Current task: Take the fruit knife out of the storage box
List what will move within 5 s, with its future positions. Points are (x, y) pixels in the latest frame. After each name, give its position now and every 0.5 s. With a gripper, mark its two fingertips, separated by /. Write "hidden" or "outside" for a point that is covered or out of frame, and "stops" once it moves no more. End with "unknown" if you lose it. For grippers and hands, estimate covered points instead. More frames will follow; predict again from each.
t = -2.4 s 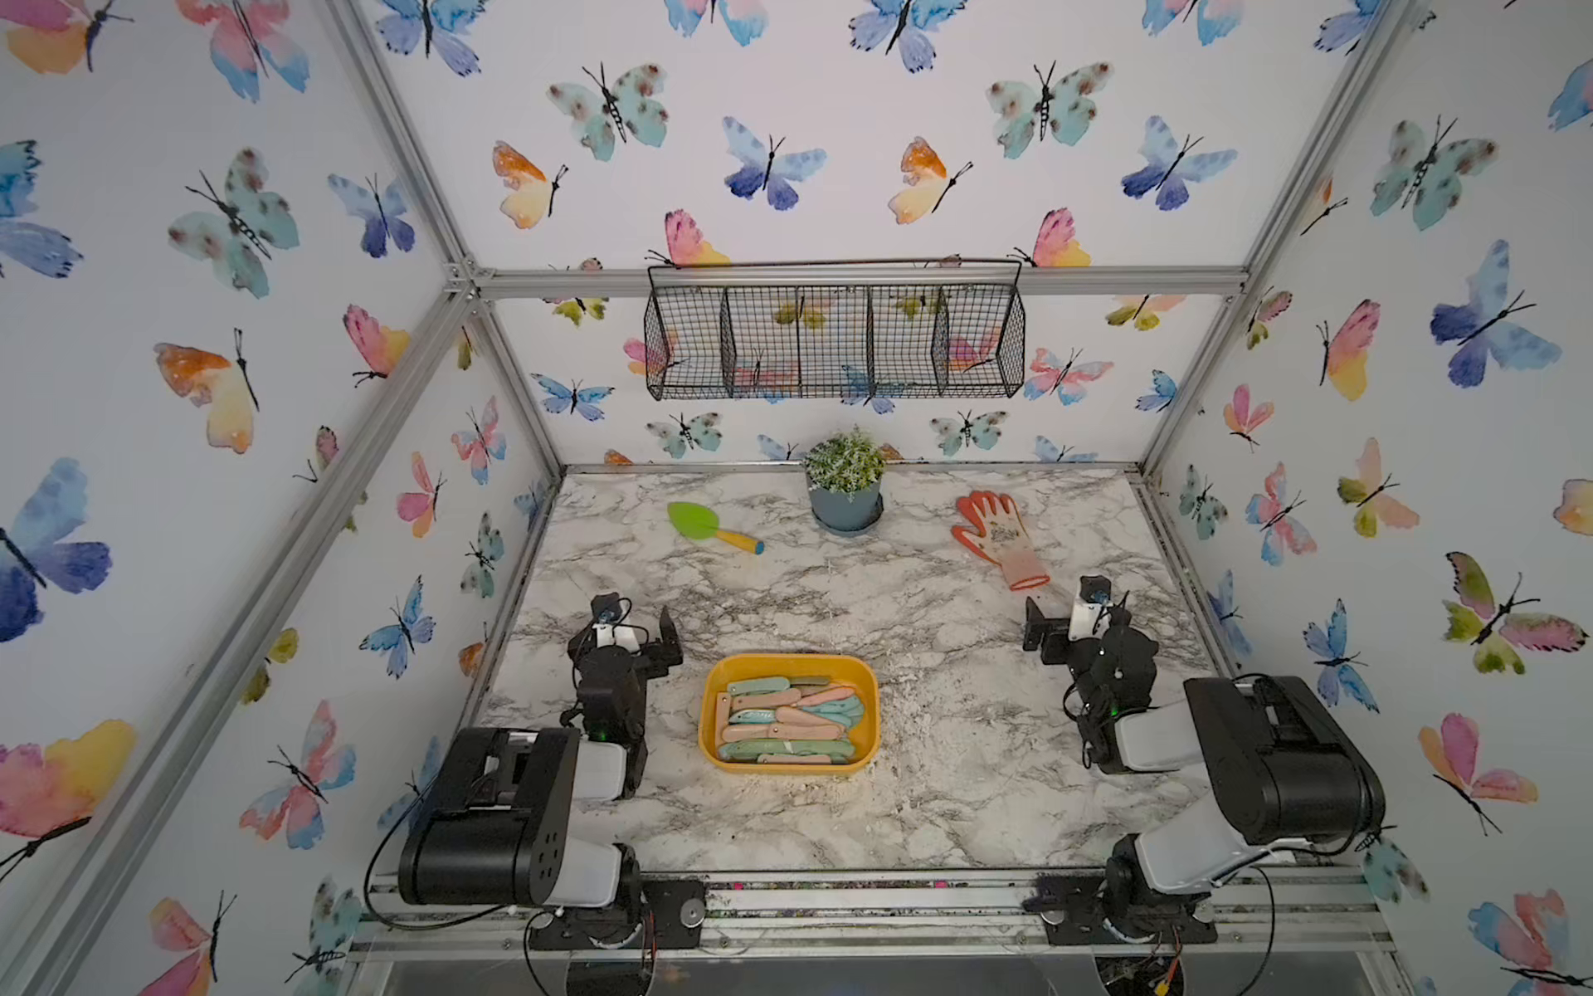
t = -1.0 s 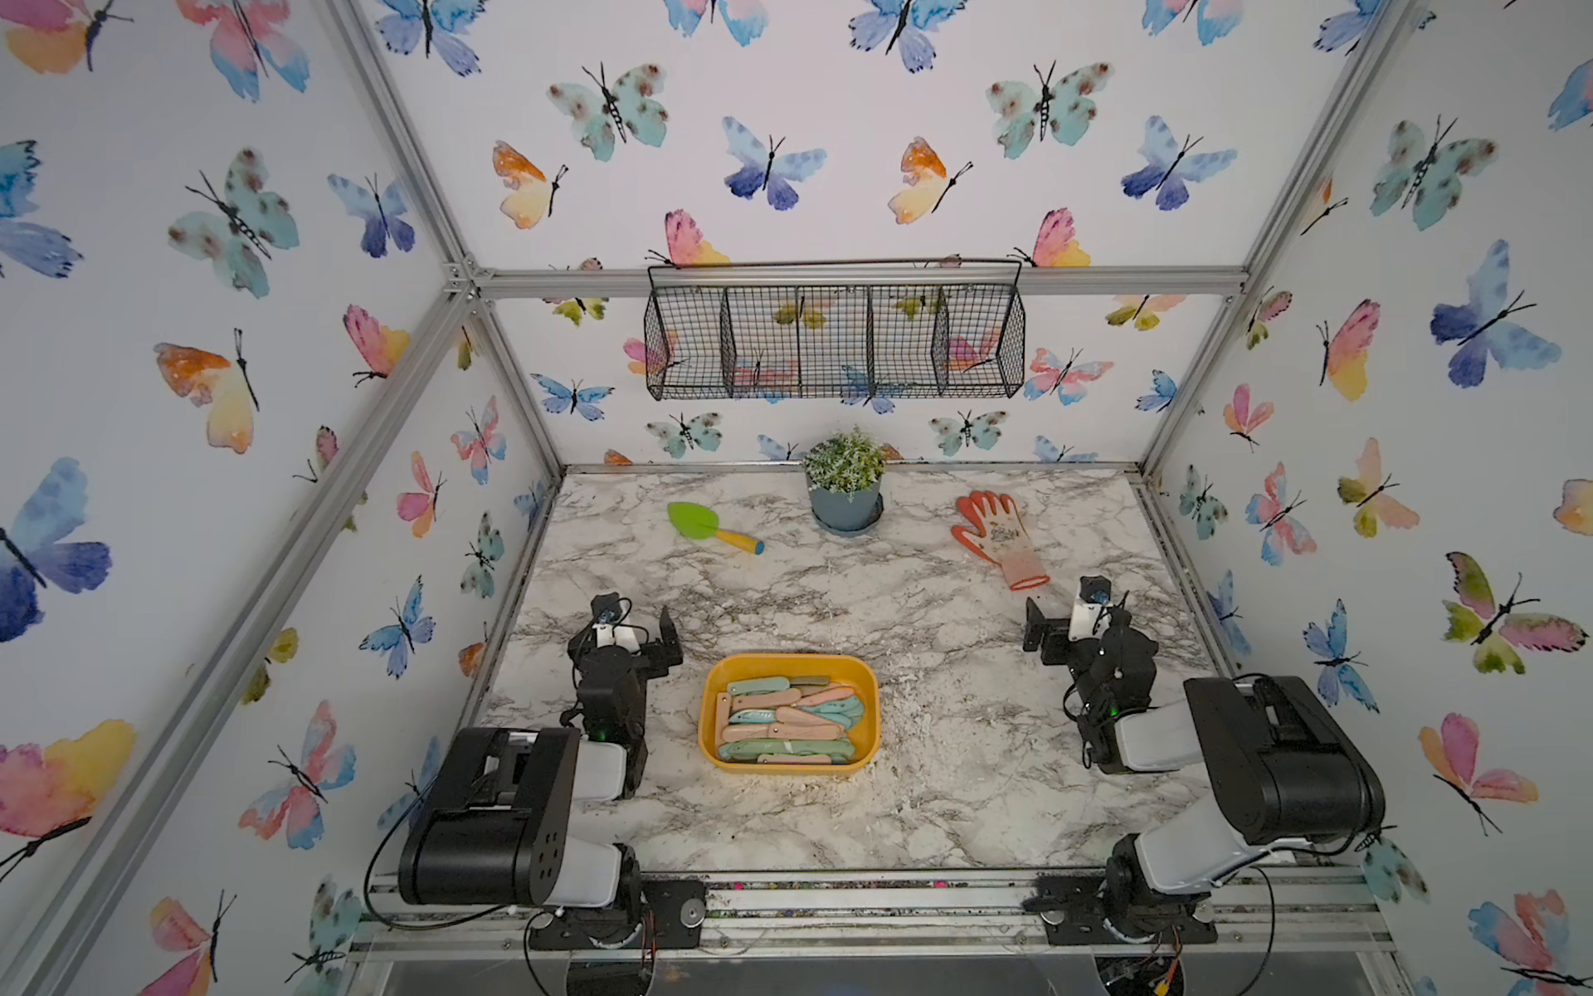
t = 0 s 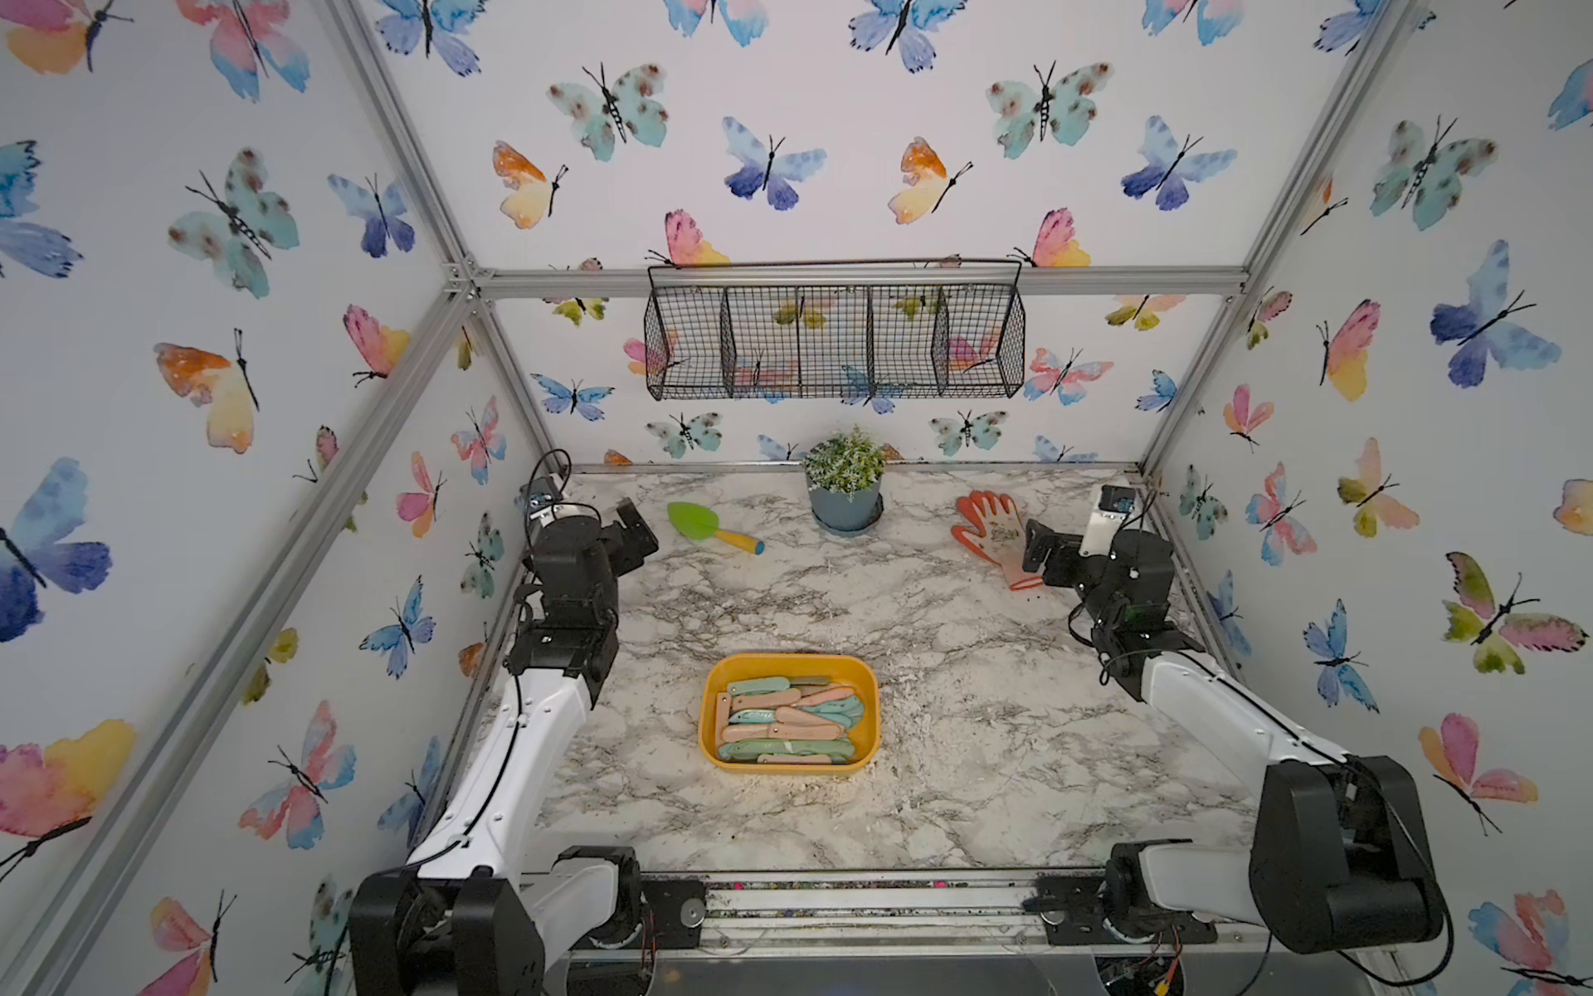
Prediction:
robot's left gripper: (560, 535)/(626, 503) (572, 567)/(641, 540) (578, 584)/(647, 559) (589, 591)/(657, 568) stops
robot's right gripper: (1031, 522)/(1092, 529) (912, 557)/(967, 533) (809, 648)/(836, 604) (792, 731)/(801, 692) (797, 725)/(803, 693) (795, 733)/(800, 703) (798, 732)/(802, 706) (804, 718)/(810, 690) (794, 698)/(804, 666) (795, 720)/(802, 690) (802, 733)/(810, 703)

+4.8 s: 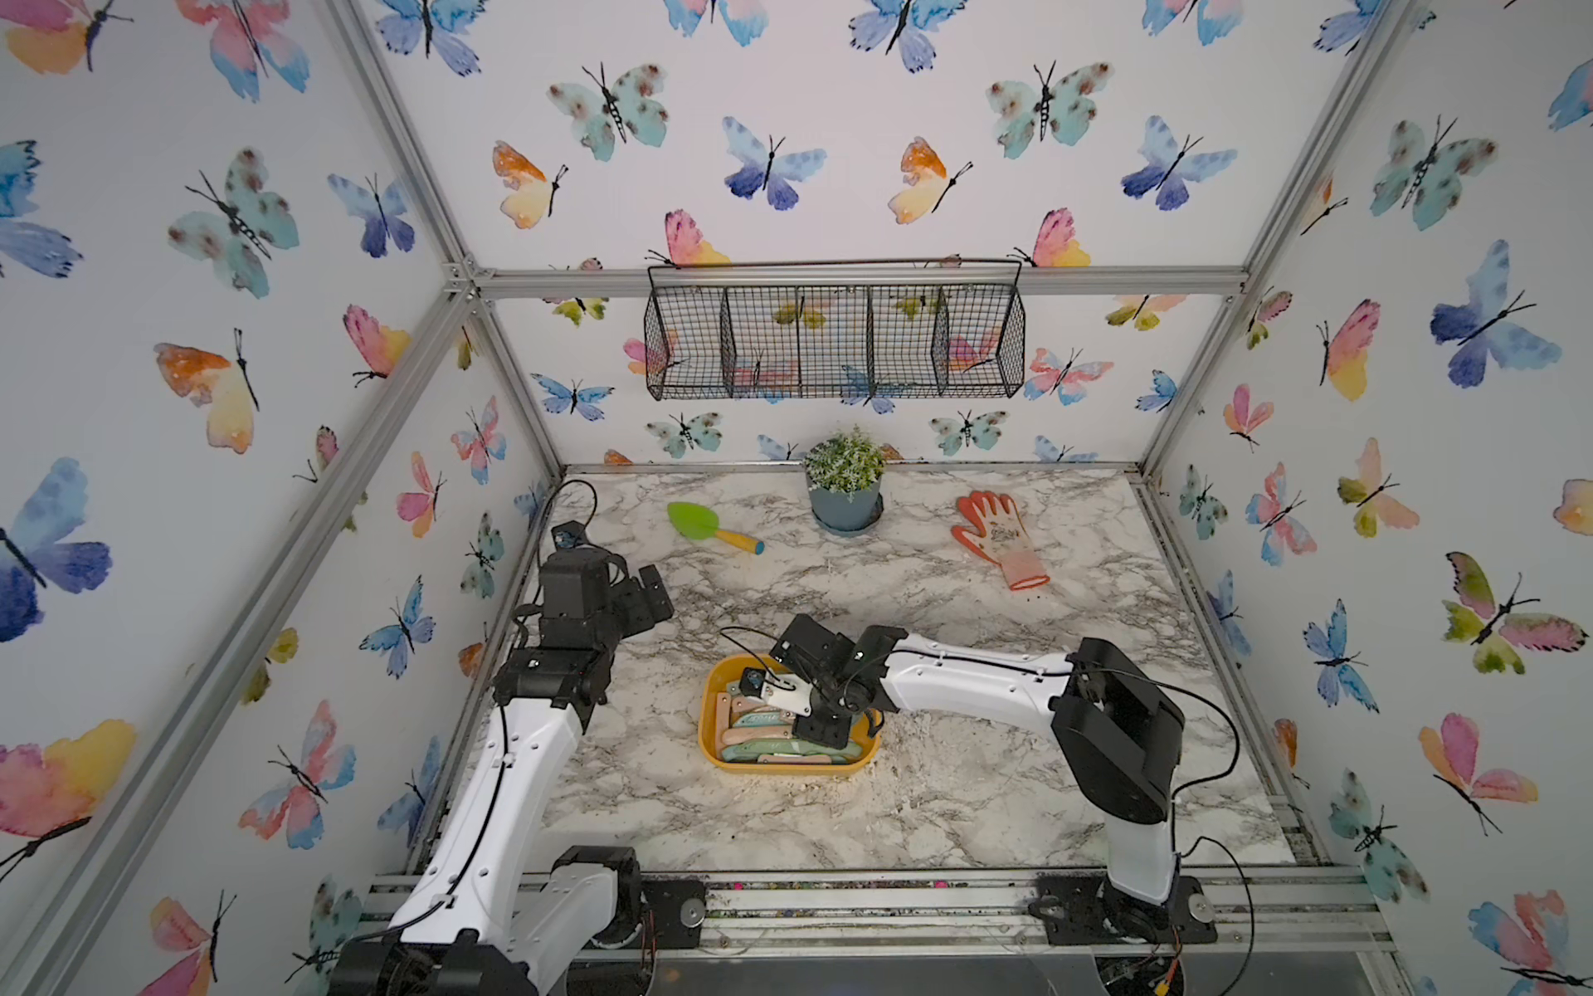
pink fruit knife: (806, 725) (809, 728) (811, 730) (811, 730) (813, 730) (815, 730) (816, 730) (816, 729) (816, 727) (836, 675) (896, 613)
robot's left gripper: (587, 600)/(656, 576) (587, 600)/(656, 577) (587, 601)/(656, 577) (587, 601)/(656, 576) (587, 601)/(656, 576) (585, 601)/(654, 576) (584, 601)/(653, 576) (583, 601)/(652, 576) (584, 602)/(652, 576) (589, 581)/(658, 557) (603, 560)/(671, 541)
robot's right gripper: (802, 732)/(809, 703) (799, 732)/(807, 703) (803, 734)/(810, 711) (803, 727)/(809, 710) (806, 721)/(810, 710) (806, 713)/(808, 708) (806, 712)/(808, 706) (808, 718)/(812, 708) (810, 716)/(812, 710) (816, 655)/(819, 650) (877, 591)/(881, 589)

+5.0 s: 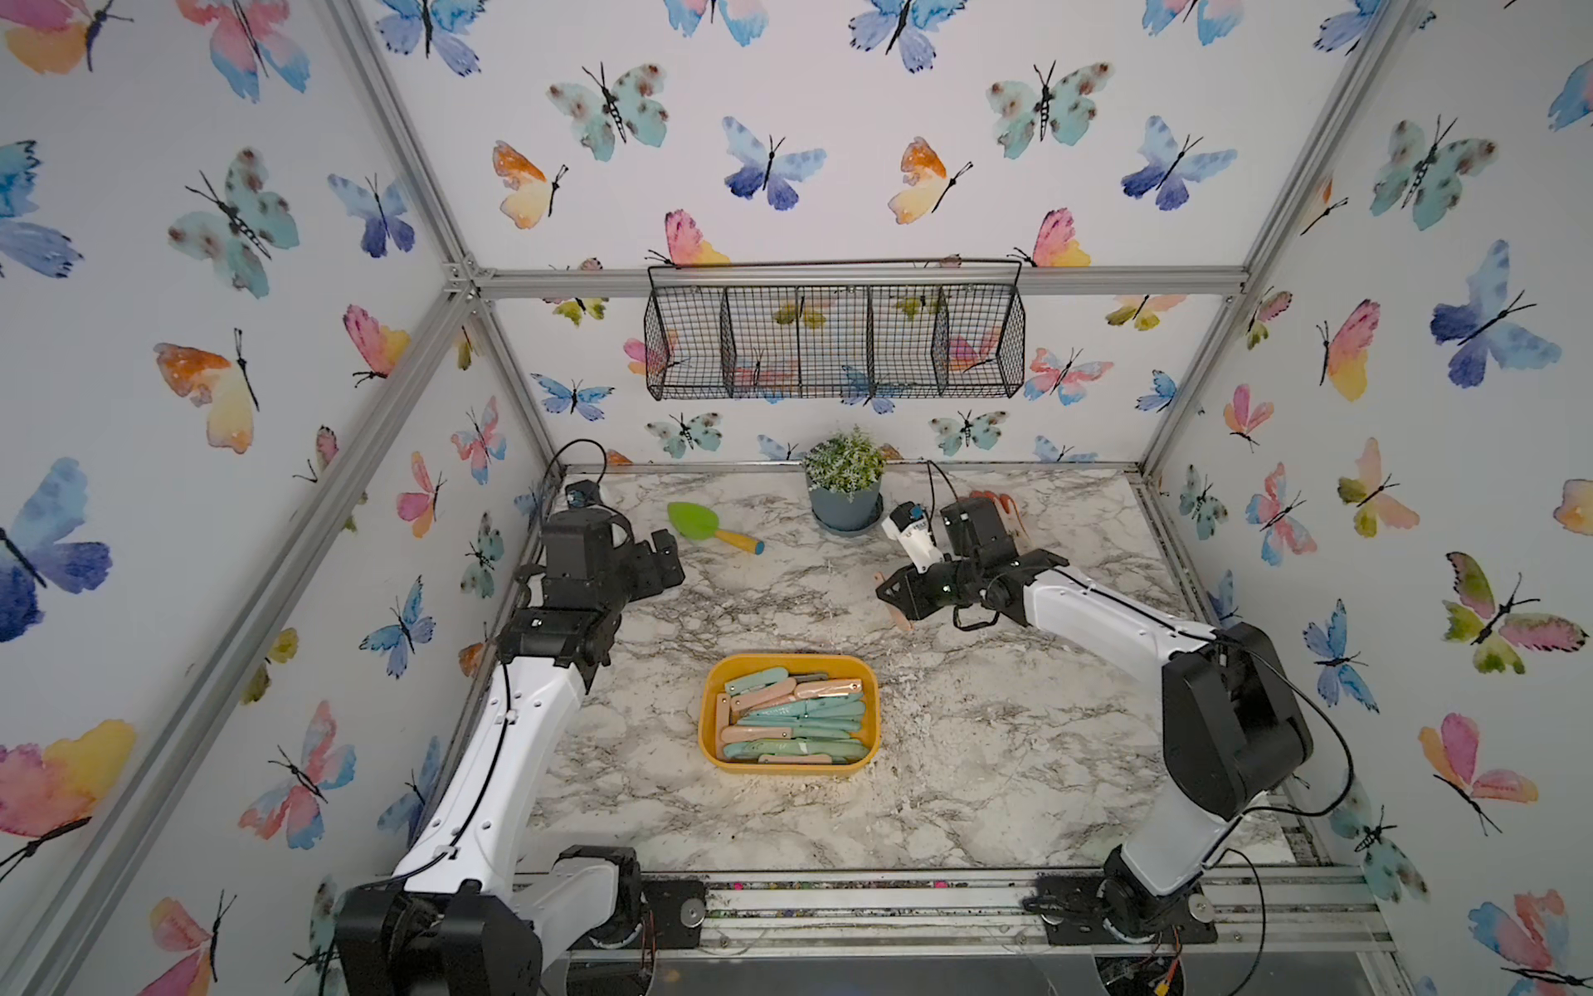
robot's right gripper: (877, 591)/(881, 589) (893, 606)/(896, 607) (887, 606)/(890, 607) (888, 608)/(891, 610) (888, 606)/(891, 608) (887, 603)/(890, 605) (873, 605)/(876, 606) (872, 600)/(880, 605) (881, 603)/(891, 609) (884, 615)/(895, 621) (881, 617)/(893, 624)

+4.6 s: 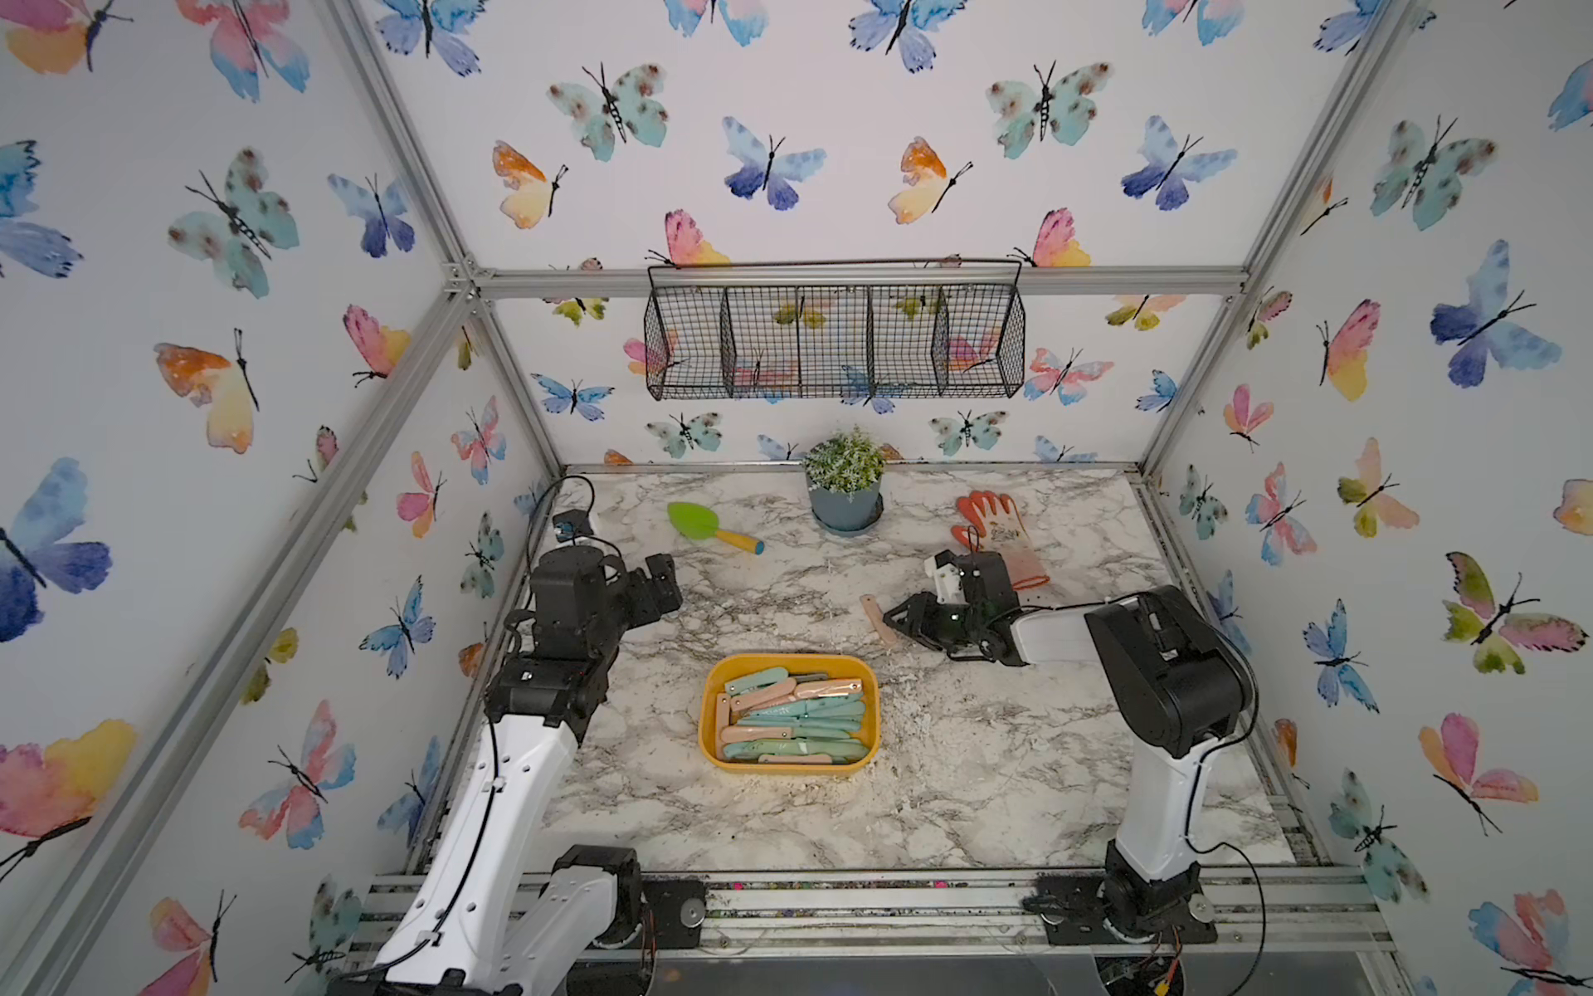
robot's right gripper: (883, 616)/(895, 622) (879, 618)/(892, 625) (875, 625)/(889, 632) (874, 625)/(888, 633) (871, 627)/(887, 635) (883, 587)/(905, 588) (816, 626)/(833, 599) (803, 695)/(814, 665) (808, 681)/(818, 654) (827, 704)/(836, 676) (827, 695)/(835, 671)

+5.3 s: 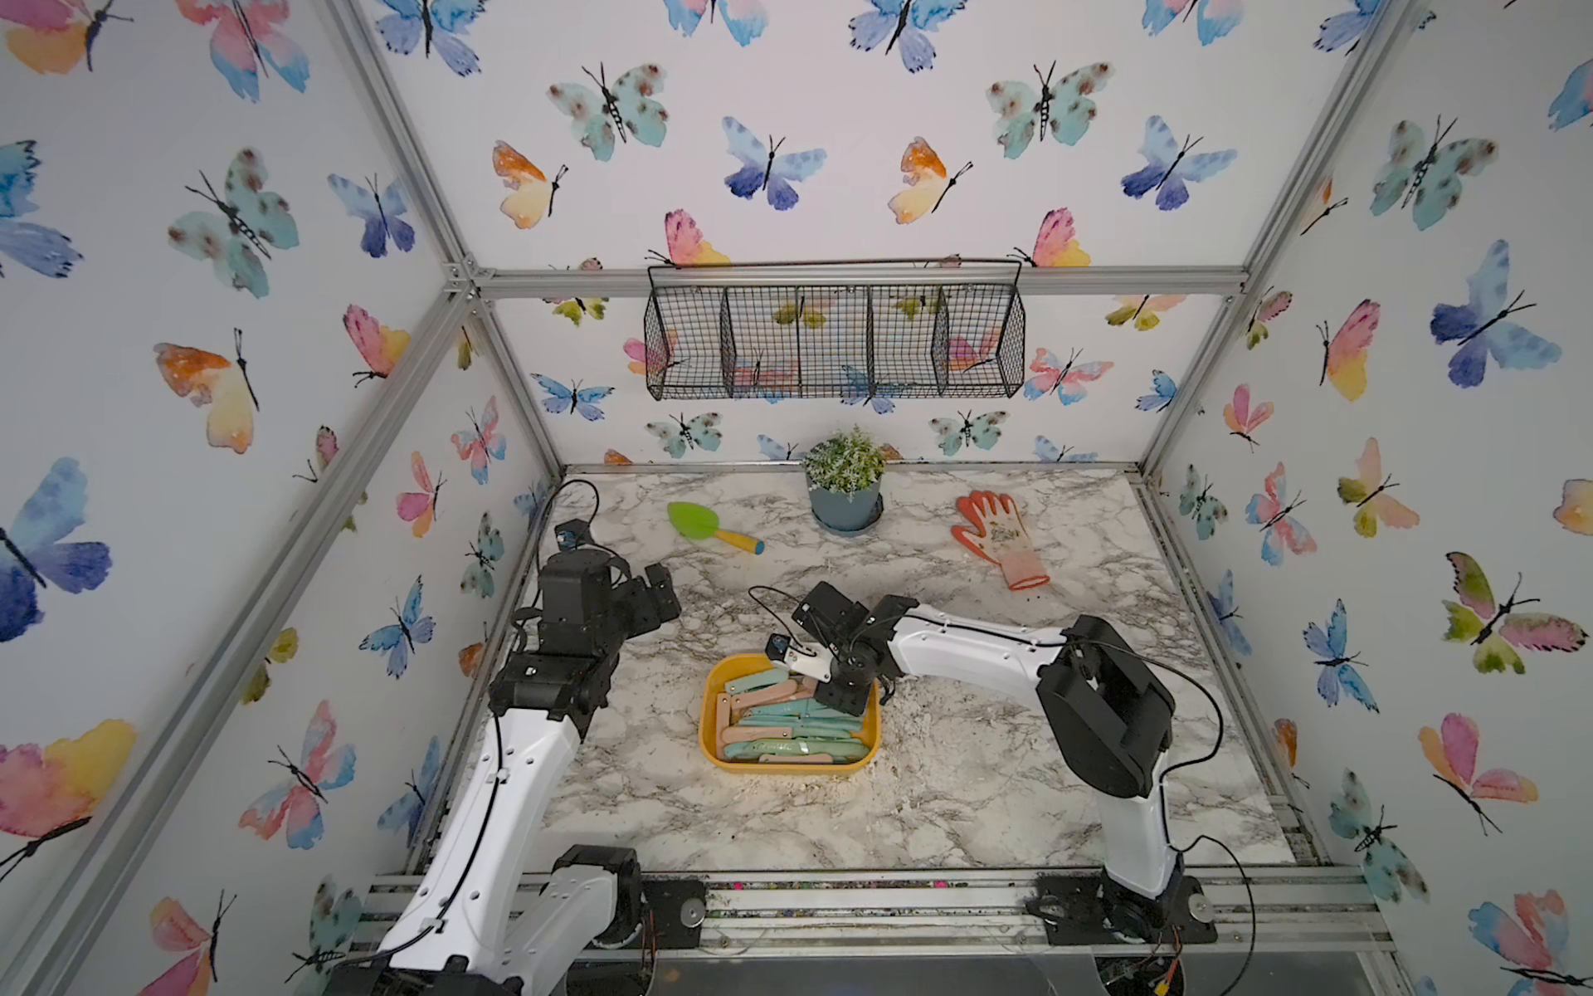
pink fruit knife: (826, 690) (826, 690) (826, 690) (826, 690) (812, 670) (846, 603) (902, 596) (904, 606) (902, 617) stops
robot's right gripper: (827, 697)/(835, 673) (824, 690)/(829, 675) (822, 691)/(826, 680) (818, 693)/(823, 681) (801, 666)/(807, 655) (834, 596)/(843, 589) (894, 585)/(905, 584) (888, 608)/(898, 608) stops

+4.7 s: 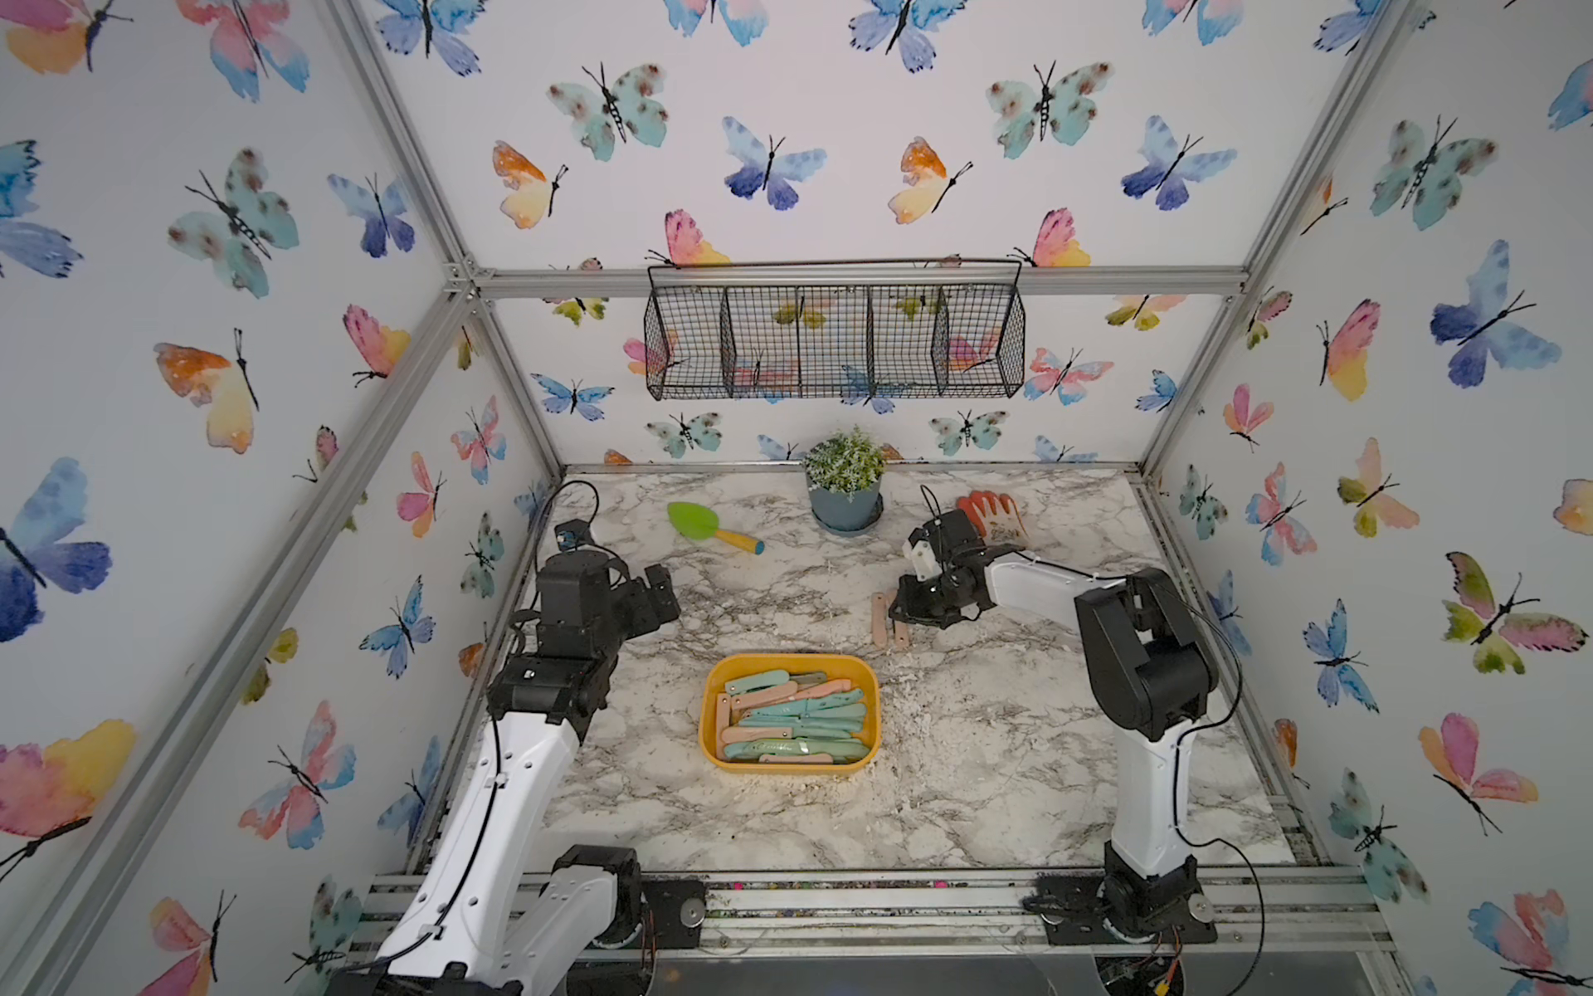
robot's right gripper: (890, 609)/(901, 610) (889, 607)/(901, 609) (888, 606)/(904, 608) (898, 574)/(926, 569) (820, 641)/(841, 606) (790, 714)/(798, 677) (804, 722)/(810, 695) (810, 729)/(815, 705) (811, 723)/(813, 712) (810, 720)/(811, 713) (803, 703)/(805, 697)

